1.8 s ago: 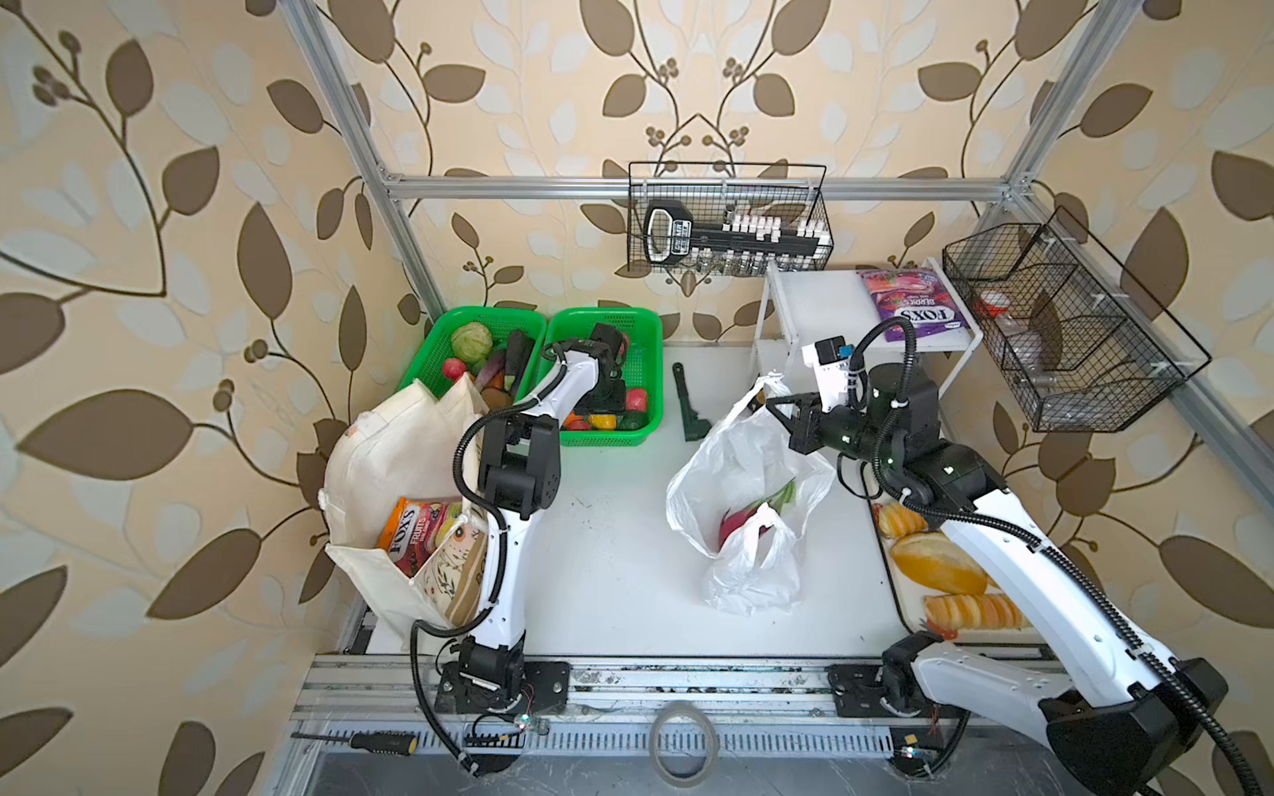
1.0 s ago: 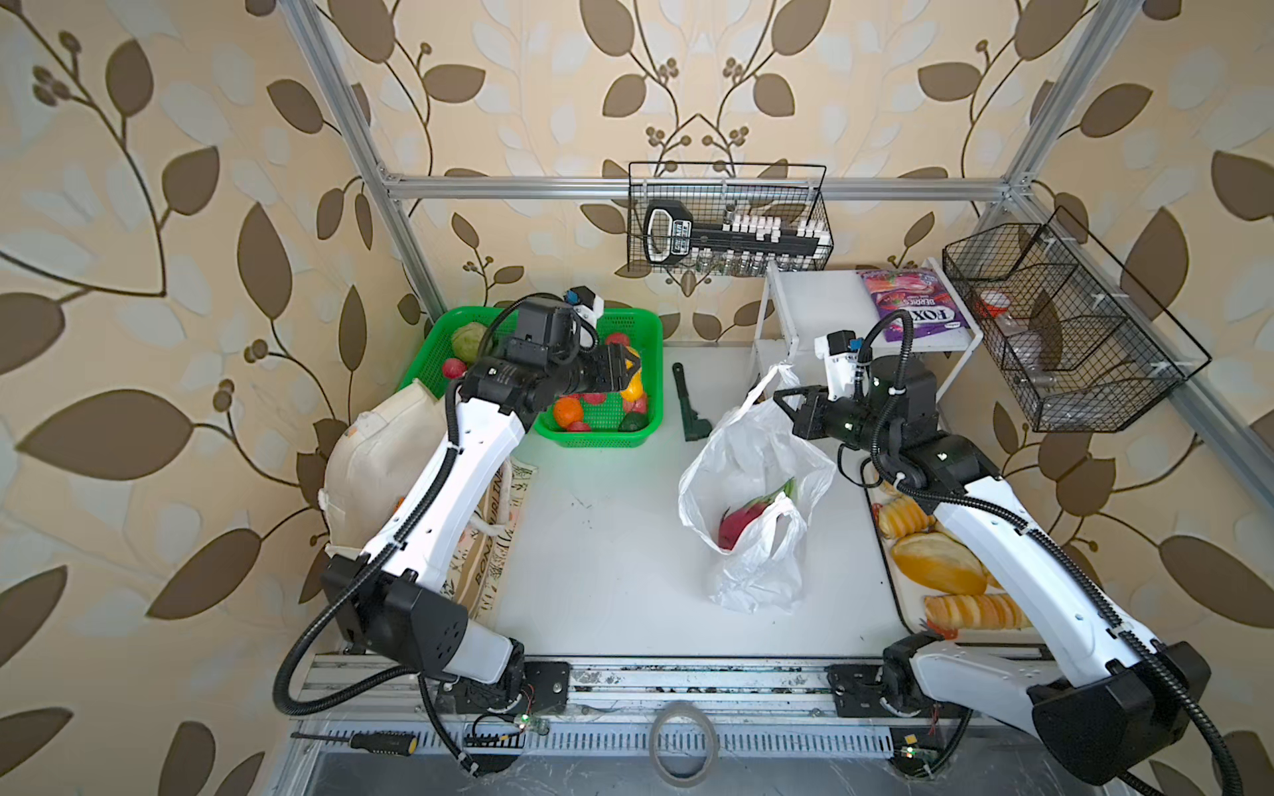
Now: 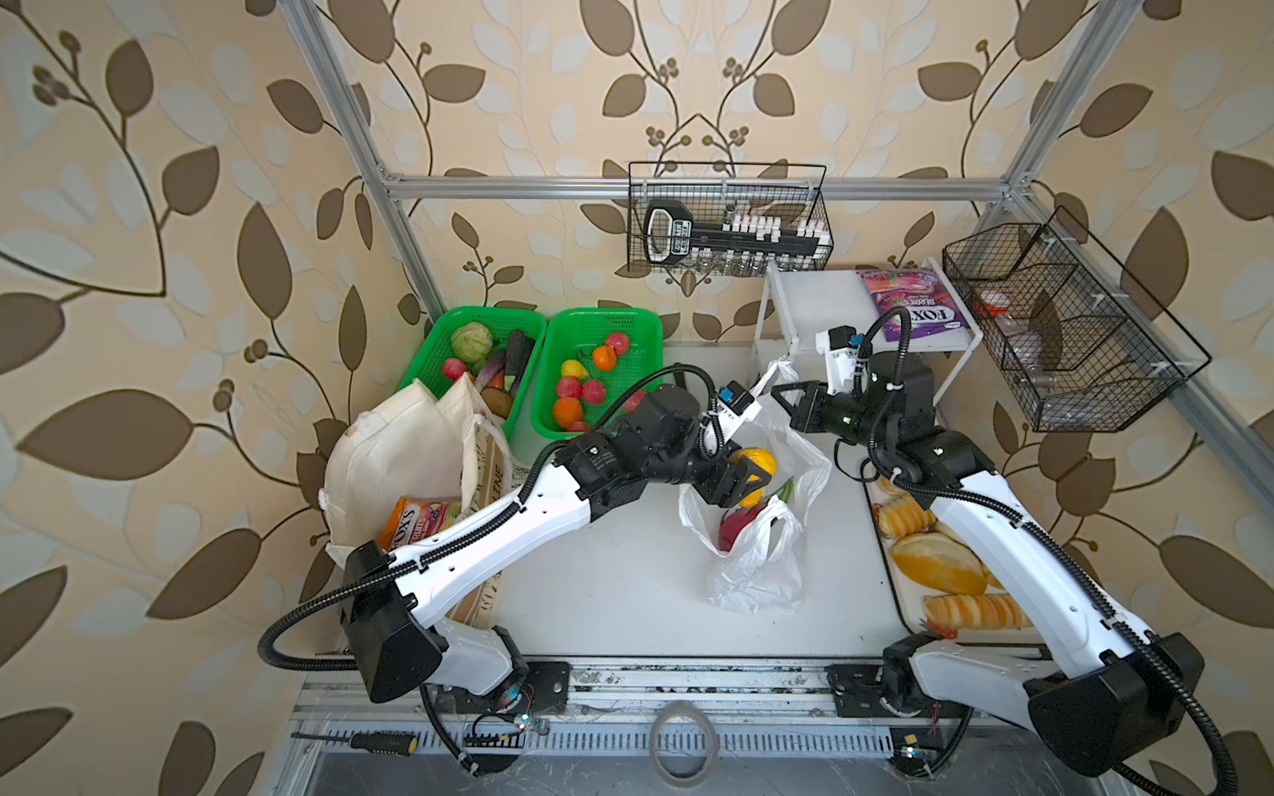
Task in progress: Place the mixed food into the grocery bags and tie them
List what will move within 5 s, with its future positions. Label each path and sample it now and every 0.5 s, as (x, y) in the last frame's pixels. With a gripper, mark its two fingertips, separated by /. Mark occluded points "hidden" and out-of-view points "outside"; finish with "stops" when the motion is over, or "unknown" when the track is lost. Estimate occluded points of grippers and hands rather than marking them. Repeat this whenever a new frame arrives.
yellow mango: (754, 474) (699, 525) stops
orange: (567, 412) (567, 412) hidden hidden (567, 412) hidden hidden hidden (727, 478) (760, 484) (755, 481)
robot's left gripper: (743, 449)/(769, 477) (711, 411)/(749, 452) (591, 373)/(638, 372) (568, 389)/(606, 384) (553, 399)/(591, 398) (568, 416)/(594, 416) (563, 358)/(590, 356) (658, 402)/(682, 413) (714, 470)/(730, 496) (745, 478)/(764, 506) (740, 444)/(773, 484)

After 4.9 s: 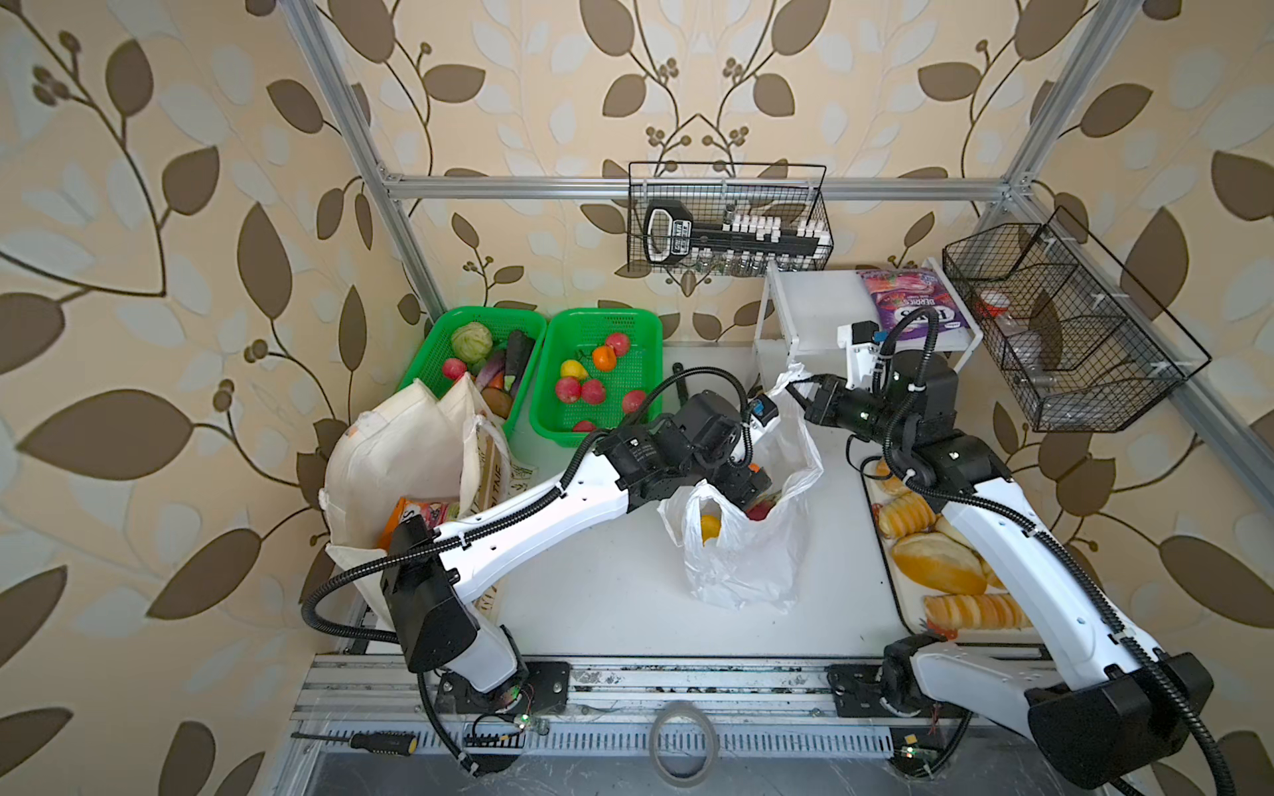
red apple: (635, 402) hidden (635, 402) hidden (635, 402) (635, 402) (637, 375) (637, 355) stops
robot's left gripper: (737, 444)/(770, 483) (749, 449)/(774, 504) (718, 423)/(751, 487) (610, 368)/(654, 368) (614, 378)/(651, 371) (621, 392)/(655, 386) (628, 402)/(649, 399) (609, 371)/(643, 367) (587, 374)/(621, 372) (590, 388)/(621, 387) (599, 388)/(620, 387)

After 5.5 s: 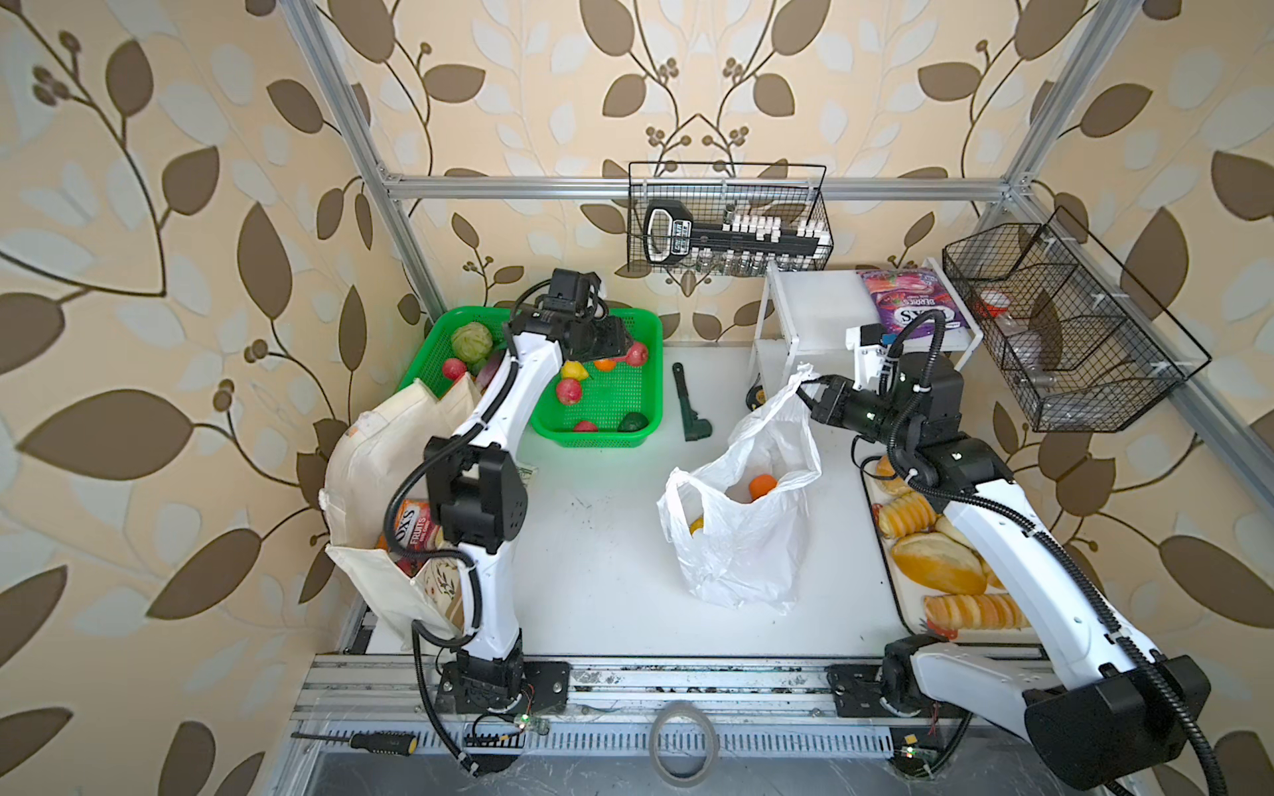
pink-red peach: hidden (709, 450) (735, 480) (742, 494) (748, 484) (742, 492) (742, 492) (739, 496) hidden hidden hidden
robot's left gripper: (613, 341)/(635, 339) (695, 414)/(713, 427) (737, 467)/(750, 487) (733, 450)/(761, 481) (731, 411)/(764, 453) (774, 378)/(803, 415) (799, 379)/(804, 384) (777, 361)/(777, 361) (775, 360)/(775, 360) (775, 360)/(775, 360) (746, 362)/(746, 362)
robot's right gripper: (794, 382)/(795, 382) (794, 381)/(795, 381) (794, 380)/(795, 380) (794, 380)/(794, 380) (793, 380)/(793, 380) (791, 381)/(791, 381) (788, 384)/(789, 384) (811, 394)/(825, 392) (717, 493)/(727, 468) (681, 499)/(692, 467) (707, 466)/(708, 465)

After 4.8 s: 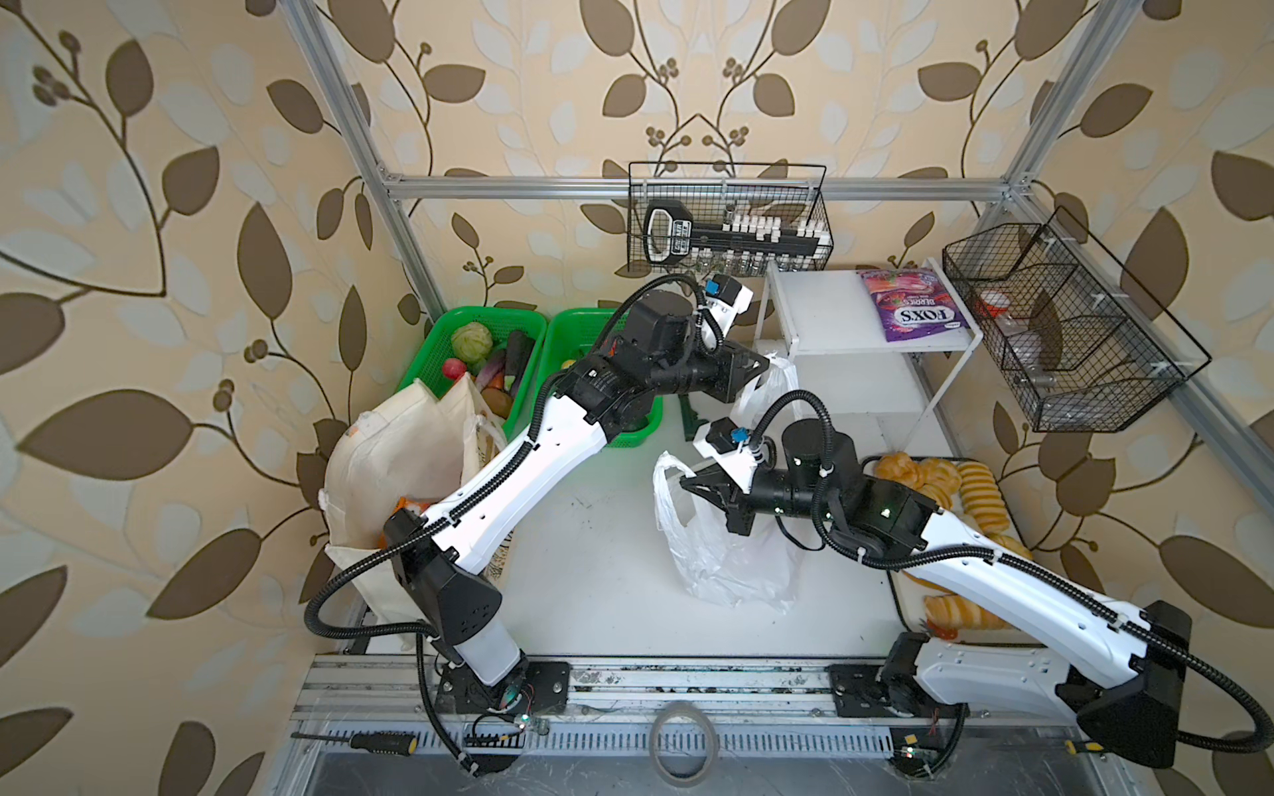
white plastic bag: (733, 499) (717, 493) (693, 493) (693, 495) (694, 494) (697, 496) (699, 497) (699, 497) (699, 497) (699, 487) (699, 479)
robot's left gripper: (769, 360)/(769, 360) (699, 355)/(699, 355) (649, 365)/(649, 365) (607, 387)/(651, 392) (677, 338)/(710, 363) (750, 401)/(770, 428) (746, 409)/(762, 447) (749, 412)/(761, 443) (756, 426)/(757, 430) (754, 408)/(754, 408) (749, 388)/(749, 388)
robot's right gripper: (683, 482)/(683, 481) (763, 450)/(763, 449) (796, 403)/(797, 402) (775, 405)/(776, 404) (763, 426)/(764, 425) (760, 445)/(760, 444) (760, 444)/(761, 442) (759, 445)/(760, 444) (759, 445)/(760, 444) (760, 445)/(772, 419) (731, 450)/(756, 415)

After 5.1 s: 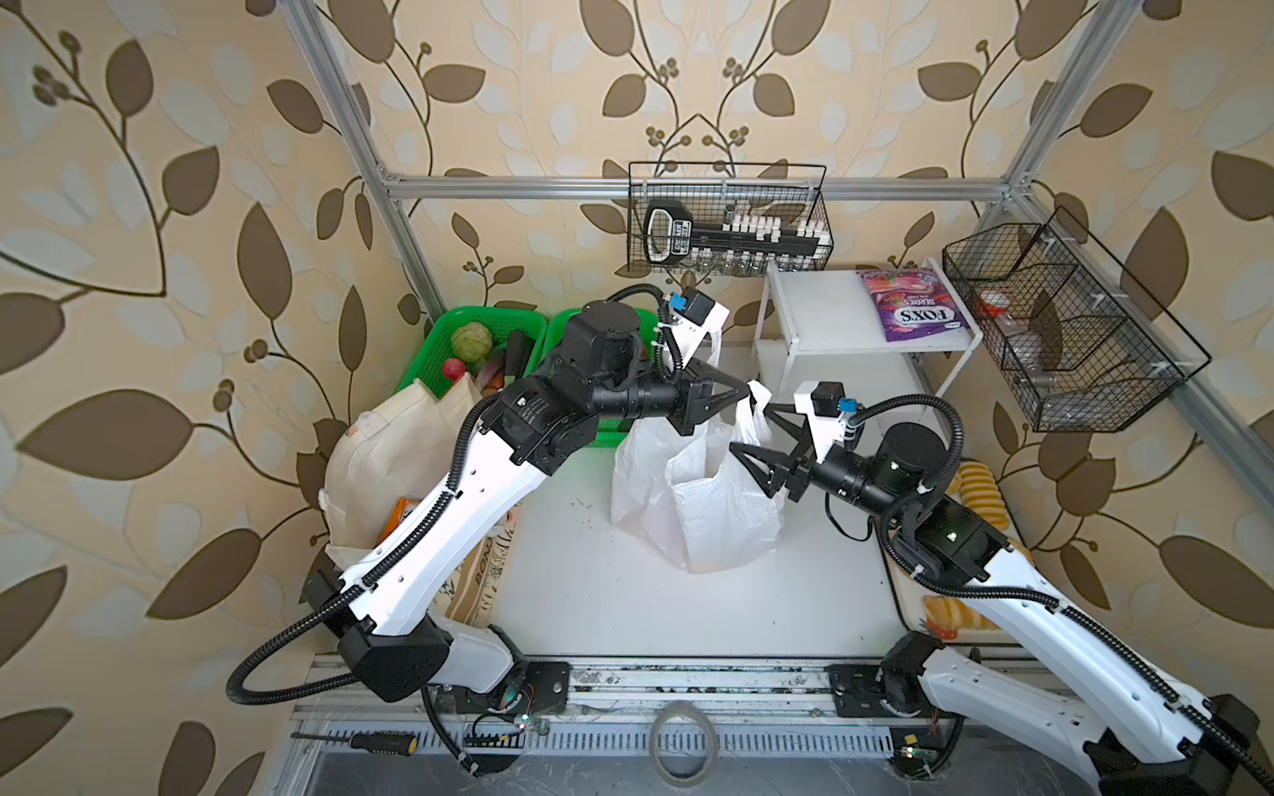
white plastic bag: (699, 478) (699, 482) (699, 479) (699, 477) (700, 476) (701, 476) (701, 476) (705, 476) (721, 479) (729, 488) (713, 511)
robot's left gripper: (749, 389)/(749, 389) (749, 393)/(749, 393) (745, 390)/(745, 390) (688, 364)/(723, 380) (693, 357)/(723, 364) (709, 342)/(732, 346) (712, 342)/(730, 344) (724, 347)/(724, 347) (688, 357)/(688, 357) (673, 393)/(673, 393) (728, 456)/(728, 456)
robot's right gripper: (733, 443)/(763, 409) (726, 438)/(742, 421) (735, 430)/(737, 428) (741, 429)/(741, 429) (744, 431)/(744, 431) (744, 432)/(744, 431) (744, 433)/(744, 433) (749, 429)/(749, 429) (777, 413)/(778, 413) (772, 409)/(772, 409) (734, 420)/(734, 420)

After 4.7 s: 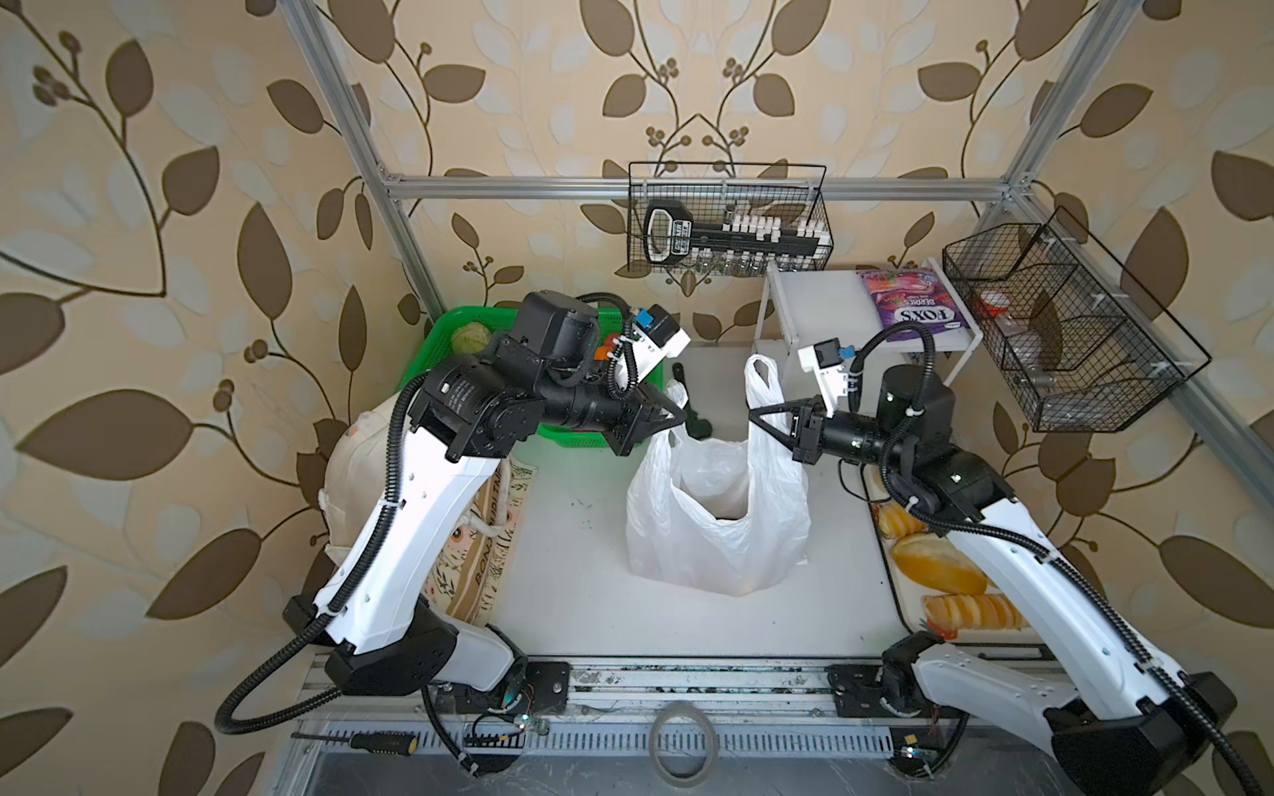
robot's left gripper: (686, 416)/(686, 416) (739, 461)/(739, 461) (750, 469)/(750, 469) (758, 463)/(758, 463) (762, 461)/(762, 461) (767, 460)/(767, 460) (773, 458)/(773, 458) (771, 449)/(771, 449) (768, 443)/(770, 474) (720, 423)/(737, 475) (713, 445)/(725, 475)
robot's right gripper: (751, 414)/(751, 413) (724, 424)/(724, 424) (712, 431)/(713, 428) (725, 461)/(728, 442) (729, 481)/(726, 448) (726, 488)/(717, 448) (721, 474)/(715, 446) (716, 464)/(715, 457) stops

